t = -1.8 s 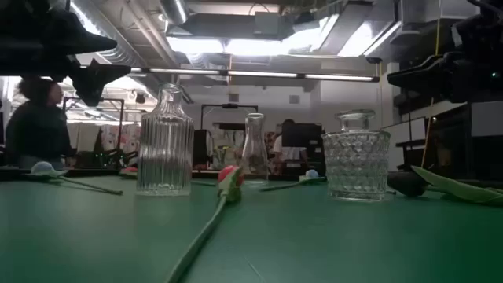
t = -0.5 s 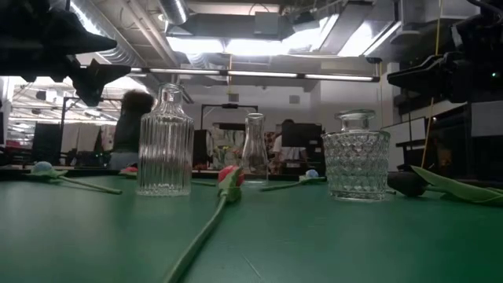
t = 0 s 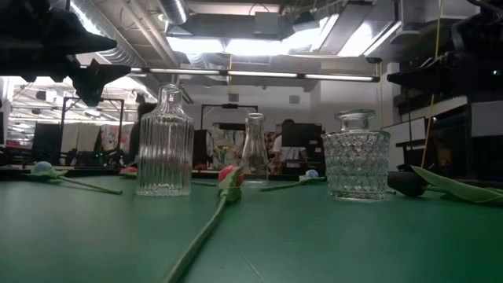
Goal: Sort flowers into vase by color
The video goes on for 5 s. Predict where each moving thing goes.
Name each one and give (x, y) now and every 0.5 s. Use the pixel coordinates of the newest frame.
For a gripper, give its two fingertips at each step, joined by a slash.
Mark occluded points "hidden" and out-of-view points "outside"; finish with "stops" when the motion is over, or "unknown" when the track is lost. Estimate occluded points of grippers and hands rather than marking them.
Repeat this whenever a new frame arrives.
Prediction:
robot's left gripper: (129, 69)/(116, 46) (135, 66)/(130, 38) (136, 72)/(133, 45) (133, 38)/(127, 8) (154, 9)/outside (175, 45)/(185, 24) (176, 52)/(186, 31) stops
robot's right gripper: (391, 80)/(389, 80) (392, 70)/(389, 75) (392, 72)/(389, 76) (392, 64)/(390, 70) (392, 62)/(389, 71) (392, 64)/(389, 72) (390, 67)/(389, 75) stops

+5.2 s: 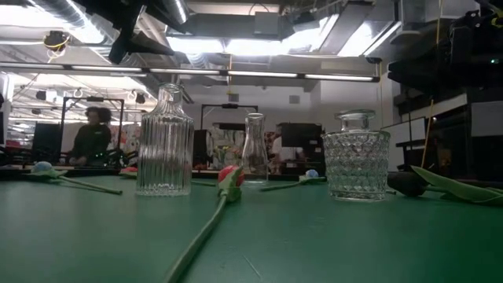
robot's left gripper: (176, 54)/(187, 34) (176, 54)/(187, 33) (178, 52)/(188, 30) (178, 51)/(188, 27) (171, 62)/(182, 40) (171, 63)/(182, 41) (170, 64)/(182, 42) (168, 66)/(180, 46) (173, 56)/(181, 32) (160, 89)/(178, 77) (148, 142)/(171, 137)

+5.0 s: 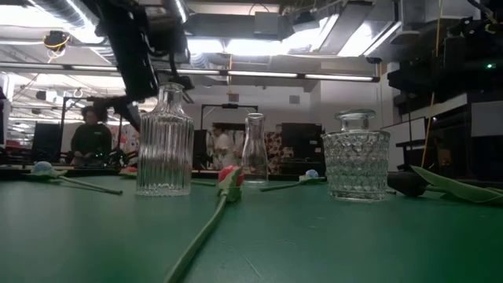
red tulip with green stem: (160, 177) (160, 177) (160, 177) (163, 165) (167, 152) (171, 140) (189, 80) (205, 44) (211, 41) (227, 29) (243, 17)
robot's left gripper: (148, 142)/(171, 137) (153, 161)/(174, 155) (152, 177)/(172, 171) (157, 185)/(168, 181) (162, 182)/(163, 182) (184, 140)/(184, 140) (197, 77)/(197, 77) (210, 46)/(211, 46) (216, 38)/(216, 38) (225, 4)/(225, 4) outside

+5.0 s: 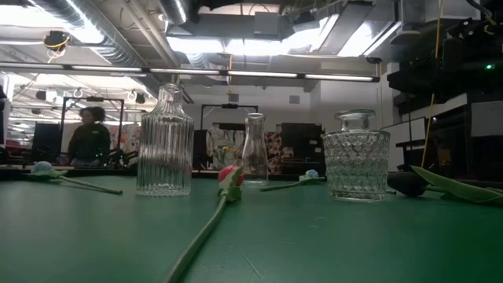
red tulip with green stem: (243, 17) (254, 29) (255, 41) (259, 59) (268, 80) (273, 91) stops
robot's left gripper: outside (266, 18)/(266, 18) (258, 42)/(259, 41) (263, 70)/(263, 70) (265, 79)/(267, 79) (258, 69)/(269, 63) outside outside outside (194, 92)/(243, 57) (211, 170)/(257, 148)

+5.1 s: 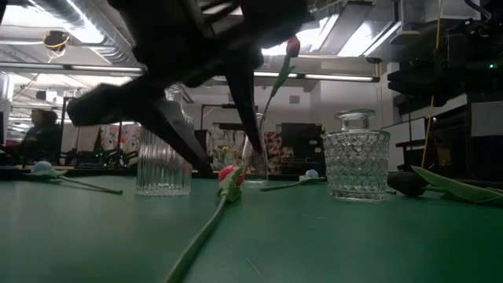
red rose with green stem: (213, 218) (222, 218) (237, 219) (237, 219) (237, 219) (237, 219) (237, 219) (237, 219) (237, 219) (237, 219) (246, 219)
robot's left gripper: (214, 177)/(259, 156) (221, 191)/(254, 177) (236, 203)/(253, 196) (240, 188)/(241, 188) (247, 186)/(252, 184) (268, 175)/(310, 149) (221, 179)/(281, 152) (232, 178)/(281, 160) (209, 206)/(264, 188) (231, 203)/(282, 184) (236, 201)/(273, 188)

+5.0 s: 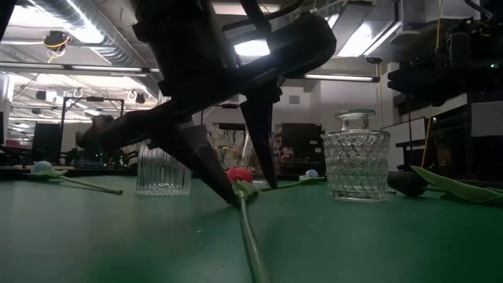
red rose with green stem: (246, 219) (258, 219) (252, 218) (242, 216) (234, 215) stops
robot's left gripper: (236, 201)/(273, 188) (242, 199)/(252, 195) (236, 199)/(236, 199) (243, 172)/(243, 172) (266, 160)/(275, 156) (269, 159)/(279, 154) (222, 155)/(232, 153) (236, 188)/(248, 186) (230, 194)/(300, 174) (221, 193)/(292, 176) (226, 209)/(277, 201)

